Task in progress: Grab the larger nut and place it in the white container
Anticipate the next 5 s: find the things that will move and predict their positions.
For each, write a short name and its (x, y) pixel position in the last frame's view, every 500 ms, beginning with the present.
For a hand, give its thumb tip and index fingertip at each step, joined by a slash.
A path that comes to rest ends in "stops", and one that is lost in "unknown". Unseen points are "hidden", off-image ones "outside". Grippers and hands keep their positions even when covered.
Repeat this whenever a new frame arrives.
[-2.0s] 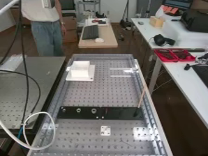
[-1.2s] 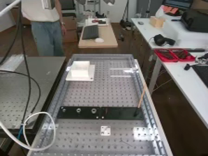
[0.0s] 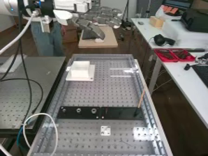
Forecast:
five-fingered robot hand: (97, 14)/(116, 16) (84, 56)/(100, 61) (73, 92)/(87, 98) (72, 98)/(84, 102) (71, 104)/(81, 106) (72, 106)/(81, 108) (73, 107)/(81, 109) (74, 108)/(81, 109) (75, 109)/(81, 110) stops
human hand in black glove on the left: outside outside (29, 18)/(34, 20) (30, 22)/(35, 24) (32, 26)/(36, 27) (32, 27)/(36, 29) (33, 28)/(37, 29) (33, 28)/(37, 29) stops
bare human hand on the right: (62, 33)/(63, 37) (62, 33)/(63, 37) (62, 33)/(63, 37) (61, 32)/(62, 36) (60, 32)/(61, 35) stops

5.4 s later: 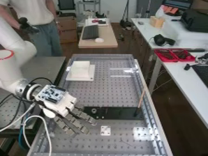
five-fingered robot hand: (76, 110)/(81, 111) (77, 107)/(82, 108) (82, 84)/(87, 85) (90, 59)/(95, 59) (87, 61)/(92, 61) (85, 63)/(91, 63) (86, 55)/(95, 55) (92, 33)/(105, 34) (95, 18)/(111, 20) (96, 14)/(114, 18) (97, 15)/(115, 18)
human hand in black glove on the left: (34, 29)/(38, 31) (35, 26)/(39, 27) (38, 15)/(42, 15) (41, 14)/(46, 13) (42, 16)/(47, 16) (41, 14)/(46, 14) (38, 4)/(43, 4) outside outside outside outside
bare human hand on the right: (58, 31)/(59, 35) (59, 31)/(60, 35) (59, 32)/(60, 35) (59, 30)/(61, 34) (60, 30)/(61, 33) (62, 29)/(64, 32) (69, 28)/(72, 30) outside outside outside outside

